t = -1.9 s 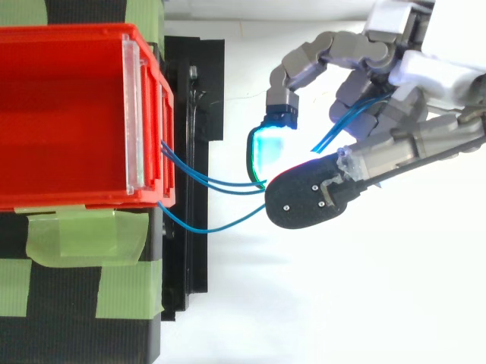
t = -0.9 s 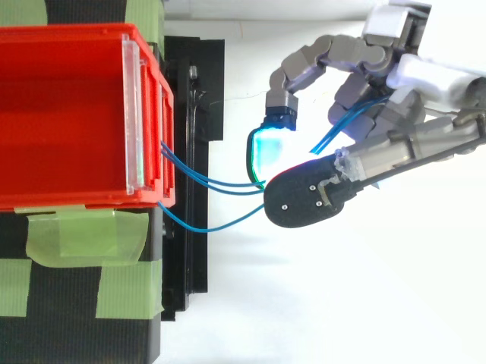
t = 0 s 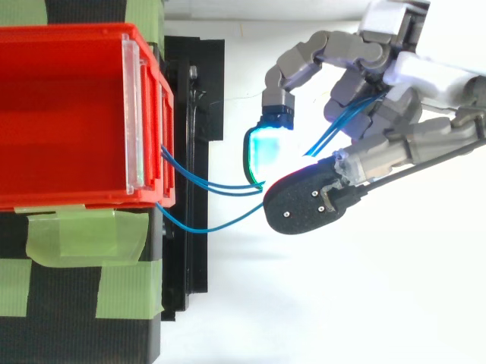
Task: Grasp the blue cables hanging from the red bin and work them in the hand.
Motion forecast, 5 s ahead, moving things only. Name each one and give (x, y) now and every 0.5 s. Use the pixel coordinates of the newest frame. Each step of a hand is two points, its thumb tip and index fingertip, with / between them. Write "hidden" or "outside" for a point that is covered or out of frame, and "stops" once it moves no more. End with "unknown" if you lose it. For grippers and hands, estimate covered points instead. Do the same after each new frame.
blue cable bundle: (263, 183) (262, 176) (263, 157) (263, 156) (263, 167) (263, 162) (263, 157) (263, 136) (263, 144) (261, 142) (257, 134)
robot hand: (268, 208)/(263, 184) (264, 201)/(257, 177) (257, 177)/(219, 144) (264, 184)/(232, 162) (261, 193)/(250, 185) (256, 187)/(246, 179) (251, 180)/(241, 173) (254, 121)/(233, 160) (246, 155)/(231, 162) (253, 179)/(236, 154) (253, 164)/(236, 147)

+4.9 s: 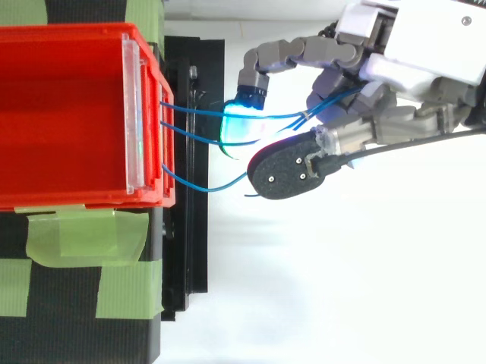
blue cable bundle: (257, 138) (260, 119) (261, 89) (261, 95) (260, 100) stops
robot hand: (252, 174)/(235, 153) (259, 123)/(241, 124) (248, 53)/(234, 80) (242, 67)/(236, 90) (237, 78)/(238, 98) (246, 85)/(240, 101) (245, 94)/(243, 103) (242, 95)/(241, 99) (251, 106)/(237, 95) (255, 112)/(236, 94) (260, 113)/(242, 103)

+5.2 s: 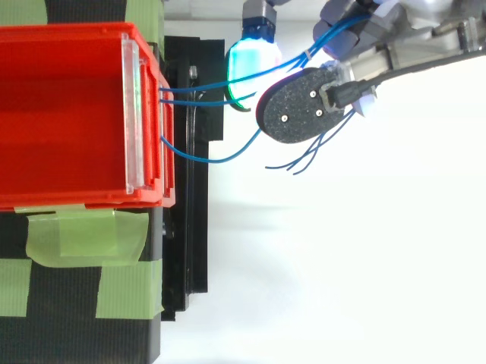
blue cable bundle: (261, 101) (260, 99) (257, 94) (259, 96) (258, 94) (257, 93) (257, 93) (256, 92) (255, 89) (255, 86) (253, 85)
robot hand: (261, 113)/(244, 106) (249, 111)/(244, 106) (241, 106)/(241, 102) (240, 93)/(239, 103) (235, 85)/(236, 101) (231, 84)/(233, 98) (229, 85)/(227, 91) (229, 86)/(217, 80) (230, 86)/(215, 77) (229, 83)/(212, 74) (227, 80)/(206, 71)

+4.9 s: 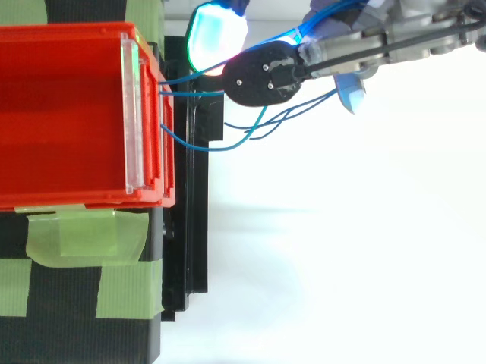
blue cable bundle: (254, 85) (253, 85) (253, 93) (253, 96) (253, 100) (253, 105) (253, 109) (253, 116) (250, 142) (246, 218) (247, 241)
robot hand: (227, 80)/(207, 71) (227, 80)/(205, 72) (229, 97)/(207, 86) (229, 99)/(208, 88) (232, 99)/(218, 97) (234, 98)/(228, 106) (236, 99)/(235, 115) (233, 109)/(235, 122) (232, 147)/(232, 153) (240, 260)/(231, 243) (244, 292)/(233, 270)

